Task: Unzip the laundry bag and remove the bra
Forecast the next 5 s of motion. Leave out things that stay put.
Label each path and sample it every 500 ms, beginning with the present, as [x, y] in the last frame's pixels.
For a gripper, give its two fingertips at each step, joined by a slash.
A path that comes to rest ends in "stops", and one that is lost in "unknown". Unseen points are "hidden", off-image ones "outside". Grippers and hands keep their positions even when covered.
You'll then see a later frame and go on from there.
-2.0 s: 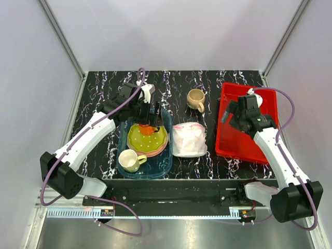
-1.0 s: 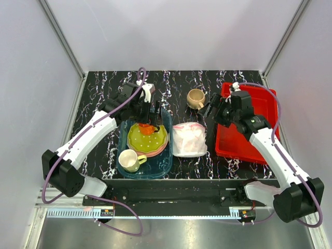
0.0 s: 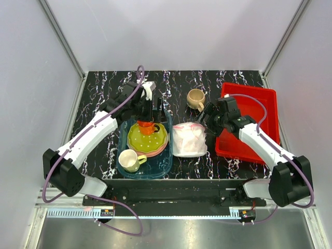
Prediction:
white mesh laundry bag with pink zipper: [189, 140] [189, 139] [190, 139] [191, 140] [192, 140] [194, 141] [195, 142] [196, 143] [198, 144] stops
robot's left gripper: [151, 119]/[167, 120] [164, 122]/[178, 129] [163, 122]/[177, 130] [175, 128]/[183, 142] [180, 128]/[187, 143] [184, 134]/[185, 135] [188, 124]/[188, 124] [188, 130]/[188, 130] [189, 131]/[189, 131] stops
robot's right gripper: [193, 121]/[205, 130] [192, 119]/[201, 127] [198, 123]/[198, 123] [197, 125]/[197, 125] [195, 124]/[195, 124] [196, 125]/[196, 125] [211, 115]/[221, 120] [207, 126]/[211, 128] [190, 129]/[193, 130] [192, 126]/[196, 127] [195, 124]/[198, 124]

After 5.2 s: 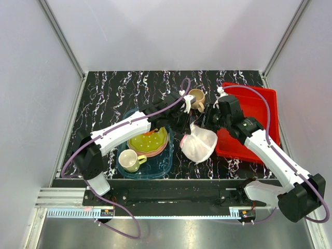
white mesh laundry bag with pink zipper: [199, 144] [198, 145] [198, 146] [199, 146] [198, 146] [195, 147] [193, 149] stops
robot's left gripper: [190, 133]/[190, 133] [190, 133]/[190, 133] [189, 135]/[189, 135] [194, 132]/[194, 132] [195, 132]/[195, 132] [187, 138]/[187, 138] stops
robot's right gripper: [195, 123]/[199, 124] [192, 125]/[197, 126] [195, 127]/[195, 127] [202, 125]/[202, 125] [204, 125]/[204, 125] [208, 123]/[211, 124] [196, 129]/[201, 129] [191, 134]/[194, 135] [197, 133]/[197, 133] [215, 125]/[215, 125] [202, 122]/[210, 127]

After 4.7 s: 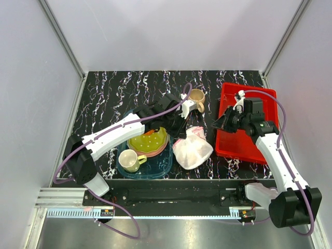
white mesh laundry bag with pink zipper: [192, 148] [192, 148] [192, 145] [197, 140] [198, 144] [197, 146] stops
robot's left gripper: [186, 137]/[186, 137] [186, 137]/[186, 137] [186, 135]/[186, 135] [189, 124]/[200, 135] [200, 130]/[200, 130] [196, 132]/[196, 132] [189, 132]/[189, 132] stops
robot's right gripper: [212, 125]/[213, 125] [199, 125]/[205, 130] [200, 126]/[200, 126] [204, 126]/[204, 126] [204, 126]/[208, 129] [209, 118]/[213, 120] [199, 128]/[204, 130] [197, 129]/[200, 131] [195, 129]/[196, 129] [196, 130]/[197, 130] [192, 133]/[193, 133]

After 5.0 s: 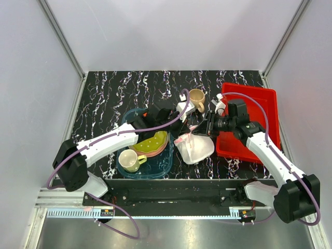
white mesh laundry bag with pink zipper: [195, 146] [195, 145] [195, 145] [196, 143] [197, 140] [198, 141] [201, 131] [193, 126] stops
robot's left gripper: [190, 131]/[190, 131] [190, 131]/[190, 131] [189, 131]/[189, 131] [186, 121]/[195, 132] [178, 133]/[190, 130] [187, 139]/[197, 127] [195, 125]/[195, 125] [192, 120]/[192, 120] [193, 123]/[193, 123] stops
robot's right gripper: [193, 132]/[194, 133] [197, 132]/[197, 132] [204, 131]/[204, 131] [207, 130]/[207, 130] [205, 127]/[205, 127] [205, 127]/[205, 127] [206, 131]/[206, 131] [206, 128]/[212, 131] [200, 132]/[206, 135] [196, 132]/[201, 134] [197, 132]/[202, 134]

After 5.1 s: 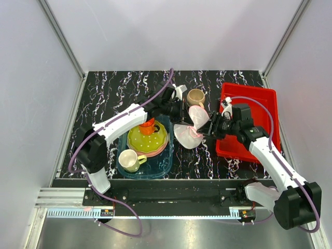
robot's left gripper: [193, 124]/[193, 124] [194, 124]/[194, 124] [194, 124]/[194, 124] [195, 123]/[195, 123] [195, 123]/[195, 123] [195, 123]/[195, 123] [195, 124]/[195, 124] [195, 124]/[195, 124] [195, 124]/[195, 124] [192, 123]/[192, 123] [192, 114]/[192, 114]
robot's right gripper: [198, 131]/[203, 134] [193, 132]/[198, 134] [198, 136]/[202, 137] [193, 141]/[203, 142] [190, 138]/[197, 138] [193, 138]/[198, 138] [194, 140]/[200, 139] [195, 141]/[198, 141] [198, 140]/[198, 140] [202, 141]/[202, 141] [204, 142]/[204, 142]

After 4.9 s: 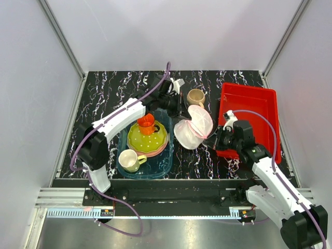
robot's left gripper: [190, 118]/[190, 118] [187, 110]/[196, 109] [192, 130]/[203, 127] [196, 130]/[201, 128] [186, 120]/[186, 120] [184, 116]/[194, 112] [191, 134]/[203, 131] [181, 133]/[192, 129] [185, 140]/[196, 135] [193, 131]/[193, 131] [188, 118]/[190, 117]

